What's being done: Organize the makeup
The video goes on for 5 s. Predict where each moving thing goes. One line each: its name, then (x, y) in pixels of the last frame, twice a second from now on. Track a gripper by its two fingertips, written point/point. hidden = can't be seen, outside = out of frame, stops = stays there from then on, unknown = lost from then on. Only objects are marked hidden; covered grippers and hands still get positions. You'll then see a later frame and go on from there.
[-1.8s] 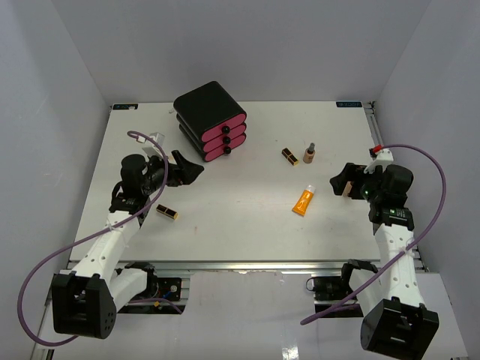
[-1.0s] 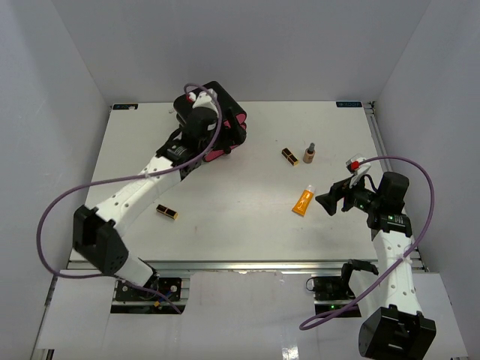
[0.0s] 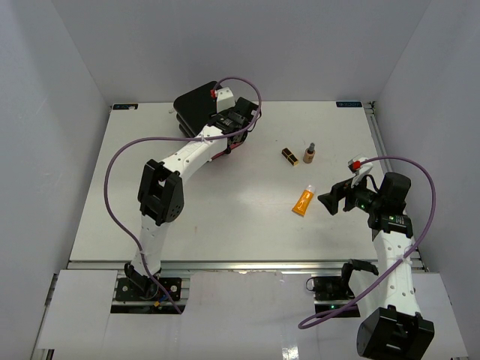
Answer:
robot's left gripper: (219, 134)/(233, 129) (221, 131)/(229, 128) (228, 138)/(236, 135) (237, 155)/(246, 153) (238, 157)/(260, 154) (240, 157)/(265, 161) (189, 168)/(212, 172) (174, 171)/(199, 173) (170, 171)/(195, 172) stops
robot's right gripper: (318, 196)/(336, 184) (319, 196)/(337, 184) (319, 195)/(338, 184) (320, 195)/(339, 184) (319, 196)/(338, 184) (315, 202)/(331, 187) (306, 197)/(320, 183) (280, 171)/(294, 155) (278, 161)/(293, 146) (282, 163)/(293, 152) (286, 160)/(289, 156)

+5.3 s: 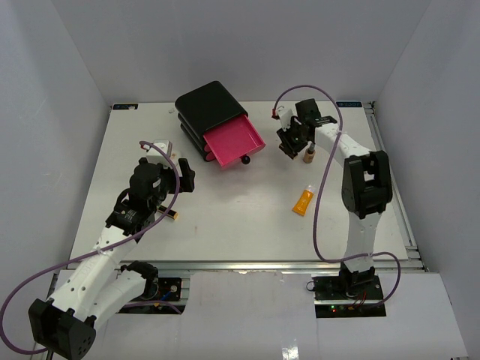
black and gold lipstick: (288, 151) (277, 122) (247, 138) (243, 146) stops
black and gold lipstick: (167, 212) (167, 212) (167, 212) (167, 212) (167, 212) (167, 212) (173, 204) (181, 189) (206, 162) (234, 135) (231, 143)
robot's left gripper: (169, 170)/(193, 172) (170, 170)/(194, 172) (170, 171)/(194, 172) (171, 173)/(194, 173) (175, 196)/(190, 187) (159, 214)/(172, 199) (163, 215)/(172, 205) (165, 210)/(169, 205) (202, 153)/(207, 151) (227, 130)/(233, 131) (217, 129)/(232, 134)
robot's right gripper: (286, 152)/(290, 149) (274, 127)/(278, 122) (245, 139)/(249, 136) (240, 138)/(250, 129) (268, 163)/(275, 144) (299, 197)/(307, 182) (301, 196)/(308, 179) (302, 195)/(309, 178) stops

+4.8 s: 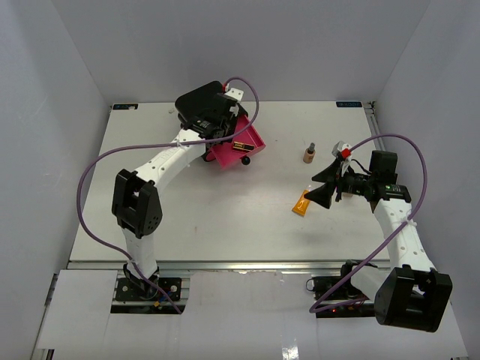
black and pink drawer organizer: (217, 123) (217, 123) (217, 123) (217, 123) (218, 123) (216, 118) (213, 115) stops
black and gold lipstick: (232, 139) (231, 150) (231, 151) (231, 151) (233, 151) (231, 142) hidden hidden hidden hidden hidden
robot's left gripper: (220, 131)/(229, 134) (218, 127)/(238, 134) (224, 158)/(245, 168) (248, 187)/(259, 197) (241, 169)/(250, 183) (241, 152)/(252, 168) (228, 134)/(242, 149) (218, 115)/(236, 129) (225, 117)/(246, 130) (235, 141)/(253, 154) (229, 130)/(247, 143)
robot's right gripper: (304, 194)/(312, 178) (304, 194)/(312, 178) (303, 205)/(307, 187) (305, 202)/(309, 188) (306, 202)/(311, 188) stops

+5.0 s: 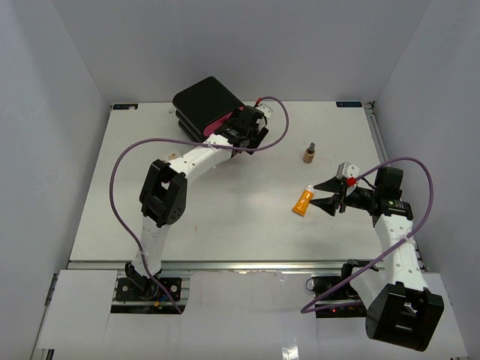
robot's left gripper: (229, 130)/(247, 143) (229, 130)/(246, 144) (230, 138)/(237, 141) (223, 136)/(235, 134) (220, 135)/(231, 132) (223, 133)/(230, 131) (223, 140)/(231, 137) (233, 159)/(240, 157) (227, 166)/(250, 161) (241, 160)/(264, 168) (201, 174)/(224, 186)
robot's right gripper: (309, 200)/(313, 186) (309, 200)/(313, 187) (309, 200)/(313, 187) (309, 200)/(313, 187) (309, 200)/(314, 187) (309, 200)/(314, 187) (309, 200)/(313, 187) (309, 200)/(314, 187) (309, 201)/(314, 186) (311, 205)/(320, 183) (313, 233)/(304, 208)

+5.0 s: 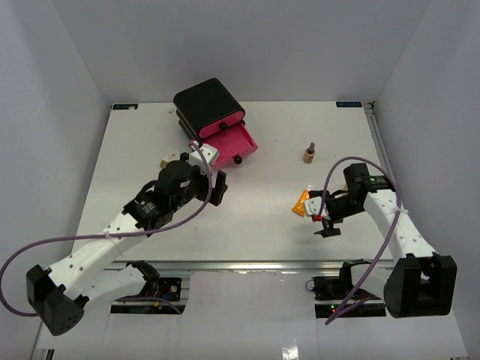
orange tube with white cap: (304, 201) (304, 201) (304, 201) (302, 202) (296, 192) (275, 165) (256, 157) (236, 149) stops
robot's left gripper: (204, 173)/(227, 185) (186, 171)/(211, 180) (183, 170)/(208, 178) (182, 170)/(207, 178) (182, 170)/(206, 177) (173, 167)/(199, 172) (167, 166)/(193, 170) (166, 167)/(192, 170) (167, 168)/(190, 169) (170, 163)/(192, 162) (163, 157)/(184, 157)
robot's right gripper: (314, 233)/(306, 208) (311, 220)/(298, 199) (310, 208)/(299, 191) (308, 208)/(301, 196) (300, 201)/(298, 195) (266, 156)/(266, 151) (232, 143)/(232, 138) (235, 144)/(235, 130) (258, 155)/(262, 139) (289, 210)/(294, 188) (292, 205)/(296, 182)

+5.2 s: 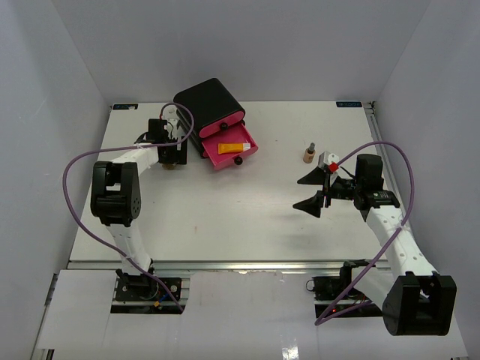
white bottle with tan cap: (171, 160) (171, 159) (171, 158) (170, 168) (193, 152) hidden hidden hidden hidden hidden hidden
robot's left gripper: (164, 160)/(185, 161) (164, 160)/(184, 162) (166, 160)/(183, 160) (164, 172)/(181, 169) (197, 159)/(215, 163) (218, 141)/(235, 150) (223, 139)/(239, 149) (223, 135)/(238, 146) (222, 135)/(237, 146) (221, 134)/(239, 147) (235, 134)/(243, 139)
robot's right gripper: (292, 204)/(297, 182) (294, 203)/(299, 181) (295, 203)/(300, 181) (297, 201)/(303, 179) (298, 201)/(303, 179) stops

